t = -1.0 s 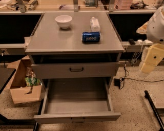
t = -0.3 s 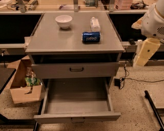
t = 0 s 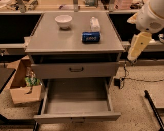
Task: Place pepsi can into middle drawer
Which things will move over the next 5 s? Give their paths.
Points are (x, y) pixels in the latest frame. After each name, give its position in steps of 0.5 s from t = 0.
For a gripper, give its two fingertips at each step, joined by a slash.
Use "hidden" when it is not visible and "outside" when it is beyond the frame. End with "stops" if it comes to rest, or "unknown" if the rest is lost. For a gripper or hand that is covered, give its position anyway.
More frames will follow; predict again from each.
blue Pepsi can: (91, 37) (91, 37) (91, 37) (91, 37) (91, 37) (91, 37) (91, 37) (91, 37) (88, 37) (88, 30) (89, 25)
robot gripper: (130, 59)/(127, 21) (122, 52)/(123, 19) (113, 47)/(115, 20) (112, 46)/(114, 20) (107, 45)/(110, 21) (102, 44)/(105, 22) (98, 44)/(101, 24) (95, 43)/(97, 27) (93, 41)/(94, 30) (93, 34)/(94, 22) (94, 29)/(94, 17)

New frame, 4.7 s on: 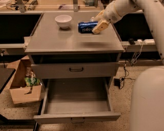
blue Pepsi can: (88, 27) (89, 23) (87, 31) (84, 44) (82, 55) (81, 65) (82, 77) (84, 89) (85, 95) (88, 98) (90, 98)
robot gripper: (93, 32)/(93, 20) (95, 28)/(95, 16) (94, 35)/(93, 22) (92, 48)/(88, 34) (91, 59)/(86, 46) (90, 68)/(84, 56) (89, 80)/(85, 68) (90, 93)/(88, 81) (91, 99)/(90, 87) (93, 103)/(93, 91) (94, 103)/(95, 92)

